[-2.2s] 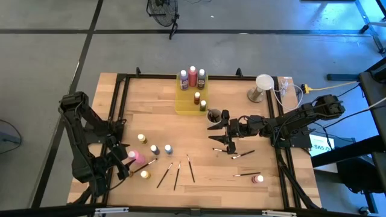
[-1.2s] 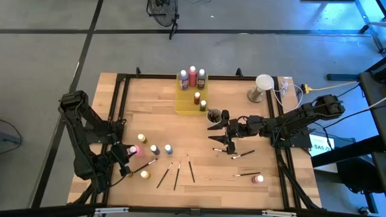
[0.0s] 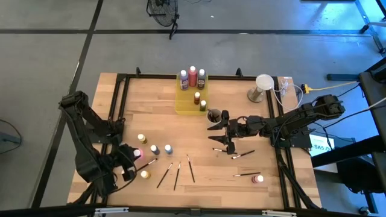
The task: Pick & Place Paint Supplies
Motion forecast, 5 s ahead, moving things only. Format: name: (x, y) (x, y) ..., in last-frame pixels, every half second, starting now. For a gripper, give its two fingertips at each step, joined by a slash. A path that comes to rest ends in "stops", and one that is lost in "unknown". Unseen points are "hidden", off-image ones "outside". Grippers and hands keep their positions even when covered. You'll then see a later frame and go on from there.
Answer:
large pink paint bottle: (138, 154) (145, 144) (157, 125) (171, 103) (184, 82) (188, 85) (191, 85) stops
robot's left gripper: (139, 149)/(141, 154) (145, 141)/(147, 147) (156, 107)/(158, 112) (176, 76)/(178, 81) (184, 72)/(185, 76) (190, 78)/(191, 82) (193, 77)/(195, 81) (193, 77)/(195, 81) (193, 78)/(194, 81) (194, 79)/(196, 84) (194, 73)/(196, 78)
robot's right gripper: (208, 137)/(207, 129) (208, 137)/(207, 130) (205, 132)/(205, 123) (204, 124)/(206, 115) (210, 115)/(212, 107) (210, 109)/(213, 102) (210, 111)/(213, 103) (209, 112)/(212, 104) stops

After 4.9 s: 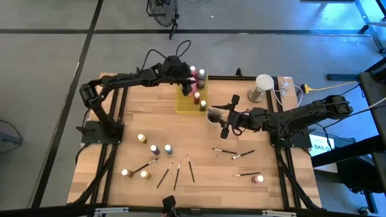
robot's left gripper: (194, 76)/(196, 81) (185, 65)/(187, 71) (183, 73)/(185, 82) (181, 81)/(183, 92) (171, 114)/(171, 126) (157, 137)/(161, 147) (151, 150)/(157, 159) (150, 160)/(156, 169) (152, 159)/(158, 168) (154, 157)/(161, 165) (155, 154)/(162, 162)
robot's right gripper: (209, 114)/(211, 106) (209, 114)/(211, 106) (208, 116)/(211, 108) (208, 116)/(211, 108) (208, 117)/(210, 108) (208, 118)/(210, 110) (208, 123)/(209, 115) (209, 132)/(210, 123) (211, 140)/(210, 130) stops

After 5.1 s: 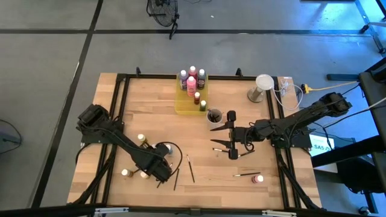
robot's left gripper: (156, 154)/(163, 162) (154, 154)/(162, 161) (154, 158)/(162, 166) (155, 158)/(162, 165) (154, 159)/(161, 167) (155, 161)/(161, 167) (156, 162)/(161, 167) (155, 163)/(160, 168) stops

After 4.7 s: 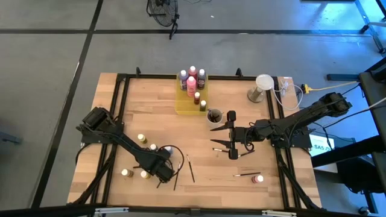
small brown paint bottle: (127, 173) (127, 173) (127, 173) (127, 173) (127, 173) (127, 173) (127, 174) (126, 177) (125, 181) stops

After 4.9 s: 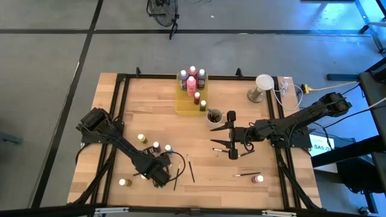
black paintbrush: (146, 171) (147, 169) hidden hidden hidden (181, 145) (205, 158) (215, 165) (217, 163) (219, 160) (220, 156)
robot's left gripper: (159, 166)/(159, 166) (159, 163)/(159, 163) (161, 162)/(161, 162) (159, 154)/(159, 154) (173, 140)/(173, 140) (178, 140)/(178, 140) (209, 159)/(209, 159) (217, 161)/(217, 161) (218, 160)/(218, 160) (220, 159)/(220, 159) (221, 157)/(221, 157)
robot's right gripper: (210, 140)/(210, 131) (210, 140)/(210, 131) (210, 140)/(210, 131) (210, 138)/(210, 129) (211, 140)/(210, 131) (208, 143)/(208, 133) (211, 152)/(209, 143) (213, 157)/(210, 147) (215, 162)/(212, 153) stops

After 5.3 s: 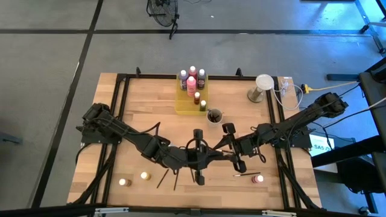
black paintbrush: (221, 154) (221, 154) (221, 153) (218, 151) (222, 144) (227, 136) (237, 120) (229, 119) (221, 114) (217, 114) (215, 115)
robot's left gripper: (222, 154)/(222, 154) (223, 153)/(223, 153) (224, 153)/(224, 153) (223, 153)/(223, 153) (221, 151)/(222, 157) (196, 134)/(200, 142) (176, 137)/(177, 144) (170, 137)/(172, 142) (182, 149)/(183, 151) (188, 154)/(188, 157) (188, 155)/(188, 157)
robot's right gripper: (215, 159)/(212, 150) (215, 159)/(212, 150) (214, 156)/(213, 150) (213, 153)/(212, 151) (212, 150)/(211, 149) (219, 140)/(219, 139) (242, 116)/(242, 115) (231, 115)/(231, 114) (221, 109)/(221, 108) (217, 110)/(218, 109) (214, 113)/(214, 112)

